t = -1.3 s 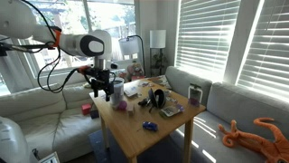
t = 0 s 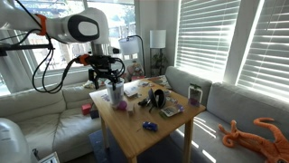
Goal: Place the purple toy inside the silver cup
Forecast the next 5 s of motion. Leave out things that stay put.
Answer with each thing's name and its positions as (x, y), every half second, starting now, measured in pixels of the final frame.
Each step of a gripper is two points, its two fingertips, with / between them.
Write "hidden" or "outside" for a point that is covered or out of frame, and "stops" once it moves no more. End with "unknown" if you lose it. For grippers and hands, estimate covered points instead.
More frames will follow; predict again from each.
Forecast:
gripper: (114, 90)/(99, 89) (121, 93)/(103, 93) (128, 95)/(109, 97) (134, 91)/(117, 95) (129, 98)/(113, 101) (129, 99)/(113, 102) (129, 99)/(113, 102) (129, 99)/(113, 102) (129, 100)/(114, 104) (131, 102)/(117, 107) (129, 102)/(117, 108)

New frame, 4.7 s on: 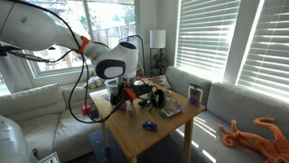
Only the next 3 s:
purple ball toy: (122, 105) (122, 105) (123, 105) (121, 91) (120, 78) (116, 82) hidden
gripper: (131, 103)/(117, 108) (128, 102)/(118, 107) (125, 103)/(120, 106) (123, 91)/(117, 93) (123, 77)/(118, 80) (114, 78)/(109, 82) (117, 76)/(107, 84)

